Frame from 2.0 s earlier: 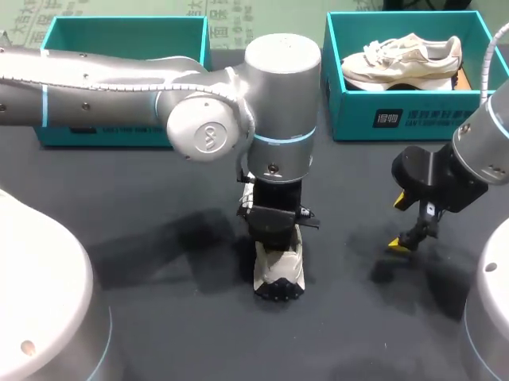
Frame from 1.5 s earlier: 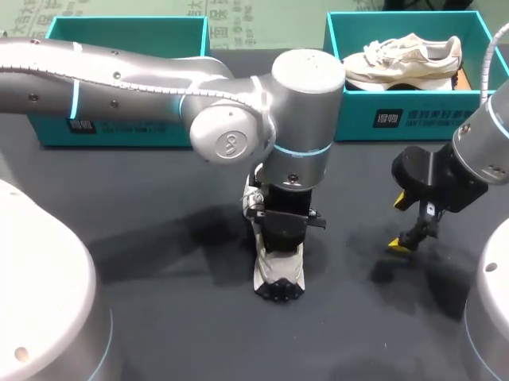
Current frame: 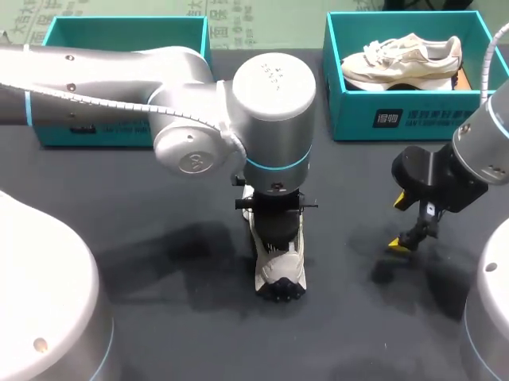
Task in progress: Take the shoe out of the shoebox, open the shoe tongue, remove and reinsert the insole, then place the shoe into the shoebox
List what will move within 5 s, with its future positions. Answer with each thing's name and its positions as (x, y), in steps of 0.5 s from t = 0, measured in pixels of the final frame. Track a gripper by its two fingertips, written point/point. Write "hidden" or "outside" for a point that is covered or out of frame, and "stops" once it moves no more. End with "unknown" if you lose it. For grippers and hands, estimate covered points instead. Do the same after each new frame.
robot's left gripper: (286, 228)/(269, 228) (302, 226)/(258, 226) (298, 209)/(254, 210) (294, 188)/(251, 189) (282, 151)/(240, 153) (276, 138)/(255, 139) (278, 153)/(263, 154) (278, 187)/(268, 187) (282, 215)/(271, 215) (278, 212)/(266, 213) (286, 222)/(275, 223)

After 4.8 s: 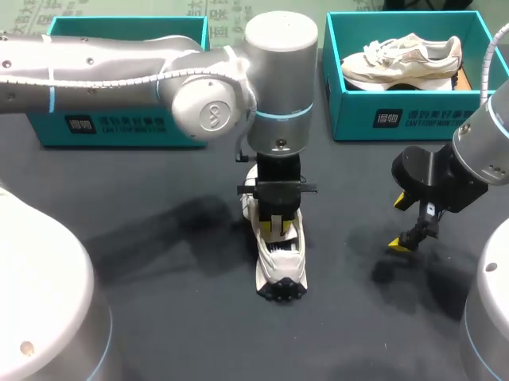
white sneaker with black logo: (275, 233) (275, 233) (275, 233) (275, 233) (275, 233) (275, 233) (275, 233) (275, 233) (275, 232) (273, 227) (270, 208)
robot's left gripper: (282, 227)/(271, 227) (278, 211)/(264, 213) (286, 213)/(240, 223) (288, 216)/(246, 236) (284, 219)/(260, 254) (281, 224)/(277, 264) (287, 240)/(283, 279) (287, 259)/(288, 293) (284, 269)/(287, 290) (284, 276)/(285, 284) (283, 267)/(283, 273)

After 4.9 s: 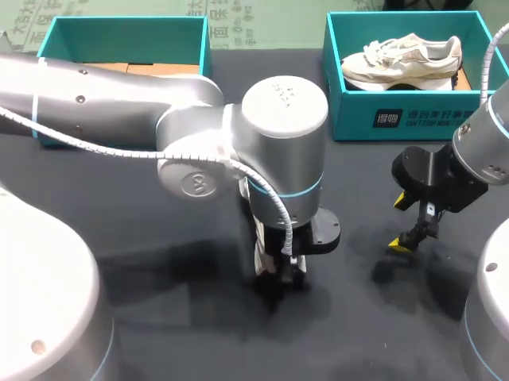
white sneaker with black logo: (273, 216) (260, 176) (247, 137) (220, 103) (183, 74) (146, 44) (115, 19) (96, 3) stops
robot's left gripper: (285, 272)/(285, 278) (263, 230)/(262, 235) (238, 177)/(236, 182) (234, 179)/(232, 184) (175, 122)/(173, 126) (130, 75)/(127, 79) (105, 47)/(103, 51) (82, 16)/(81, 19) (77, 18)/(75, 20) (62, 20)/(59, 21) (43, 14)/(37, 15)

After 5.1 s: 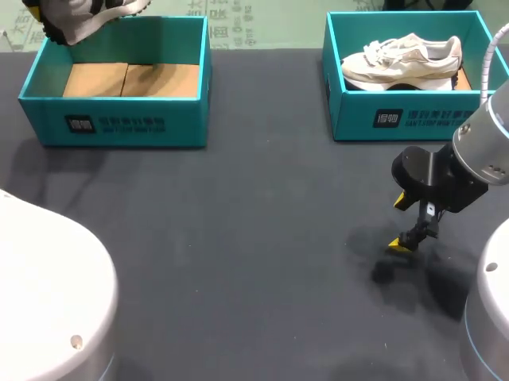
white sneaker with black logo: (95, 6) (102, 10) (106, 21) (107, 35) (109, 44) (114, 60) (118, 77) (121, 83) (124, 87) (127, 91) (128, 94)
robot's left gripper: (44, 15)/(37, 16) (37, 13)/(31, 13) (36, 16)/(30, 15) (39, 29)/(33, 27) (42, 41)/(36, 39) (51, 57)/(46, 55) (55, 74)/(50, 72) (61, 81)/(55, 80) (65, 88)/(60, 86) (69, 94)/(63, 93) (75, 98)/(61, 95)

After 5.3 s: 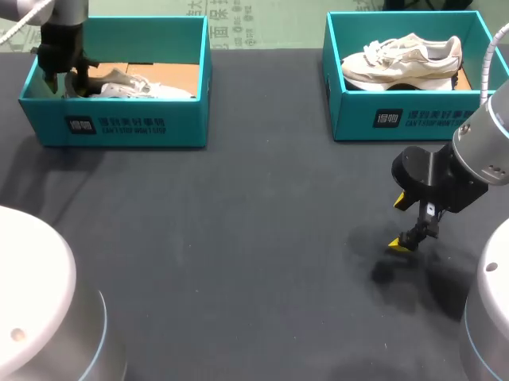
robot's left gripper: (78, 94)/(57, 89) (81, 72)/(42, 67) (67, 55)/(25, 50) (50, 48)/(6, 43) (46, 49)/(2, 44) stops
robot's right gripper: (394, 247)/(399, 210) (394, 247)/(399, 210) (394, 247)/(399, 210) (394, 247)/(399, 210) (399, 216)/(413, 185) (407, 144)/(432, 119) (406, 137)/(434, 114) (446, 80)/(485, 70) (442, 64)/(481, 55) (441, 35)/(481, 25) (433, 30)/(472, 20)

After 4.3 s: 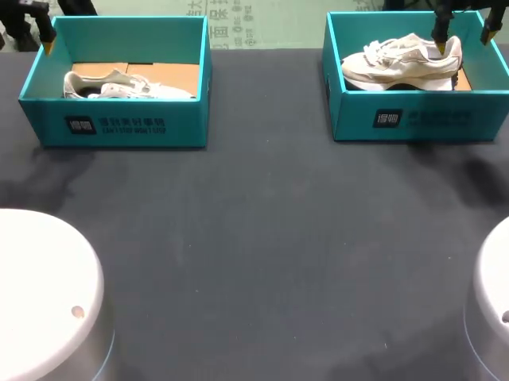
robot's right gripper: (442, 51)/(483, 42) (434, 32)/(473, 22) (437, 27)/(477, 18) (436, 23)/(475, 14) (437, 30)/(475, 24) (440, 44)/(474, 40) (442, 53)/(469, 50) (444, 58)/(467, 57) (446, 65)/(466, 64) (448, 67)/(457, 67) (452, 64)/(461, 63)

